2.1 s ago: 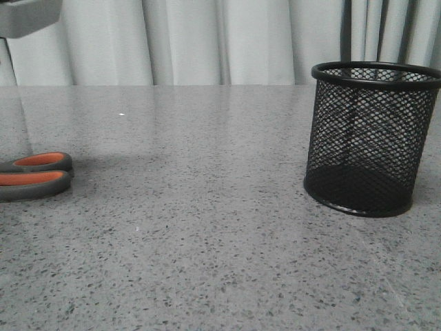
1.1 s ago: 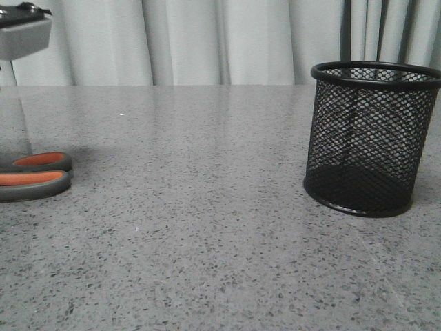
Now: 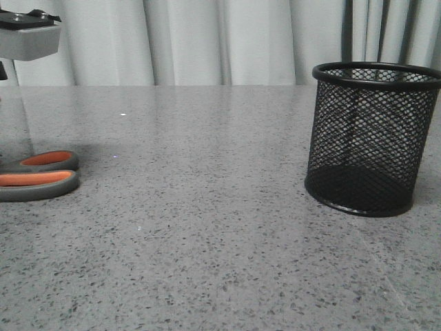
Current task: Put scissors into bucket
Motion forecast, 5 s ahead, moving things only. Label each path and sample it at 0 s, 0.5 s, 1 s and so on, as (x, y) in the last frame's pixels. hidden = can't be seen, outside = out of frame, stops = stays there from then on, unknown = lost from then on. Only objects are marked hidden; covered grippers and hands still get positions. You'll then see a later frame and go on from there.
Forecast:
grey and orange scissors: (37, 177) hidden hidden hidden hidden hidden hidden hidden hidden (409, 84) (402, 83)

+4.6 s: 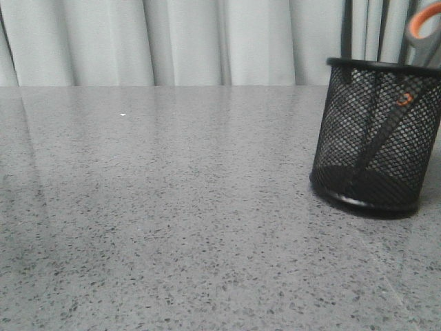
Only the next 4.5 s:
grey and orange scissors: (411, 86) (400, 83) stops

